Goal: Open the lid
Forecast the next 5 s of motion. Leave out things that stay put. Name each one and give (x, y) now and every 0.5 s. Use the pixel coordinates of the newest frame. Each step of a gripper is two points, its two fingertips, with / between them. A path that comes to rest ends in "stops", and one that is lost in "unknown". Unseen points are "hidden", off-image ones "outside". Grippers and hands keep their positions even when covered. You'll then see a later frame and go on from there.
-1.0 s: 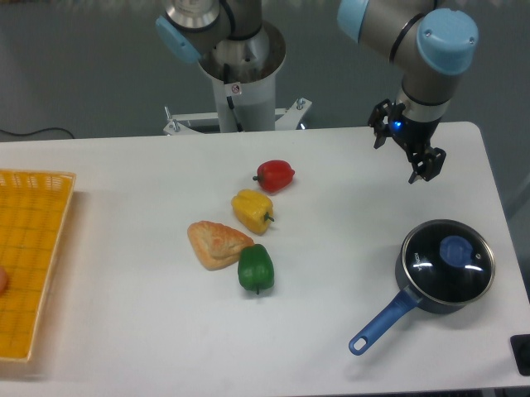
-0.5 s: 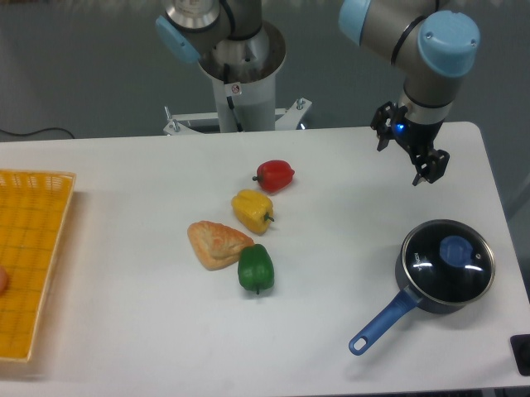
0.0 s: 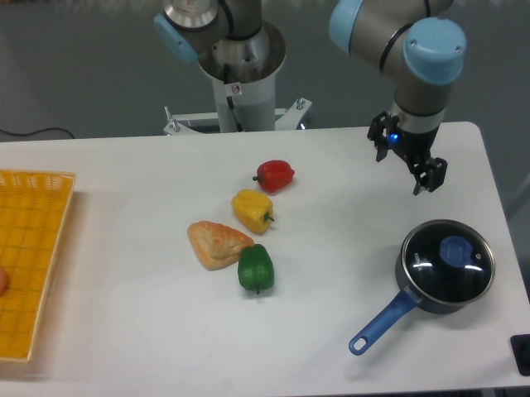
gripper: (417, 190)/(383, 159) (409, 204)/(374, 174) (406, 203)/(369, 174) (416, 211)/(380, 178) (434, 232)/(397, 198) (467, 237)/(432, 200) (479, 260)/(447, 220) (481, 271)/(449, 231) (474, 272)/(445, 232) (470, 270)/(441, 230) (468, 270)/(440, 230)

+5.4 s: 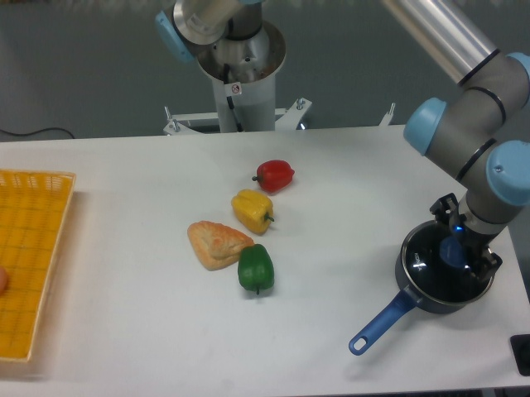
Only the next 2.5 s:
glass lid with blue knob: (448, 261) (448, 261) (447, 261) (447, 260) (446, 254) (441, 241)
gripper: (467, 271)/(439, 231) (465, 270)/(440, 233) (461, 267)/(441, 238) (460, 265)/(443, 241) (460, 260)/(442, 235) (455, 244)/(437, 220)

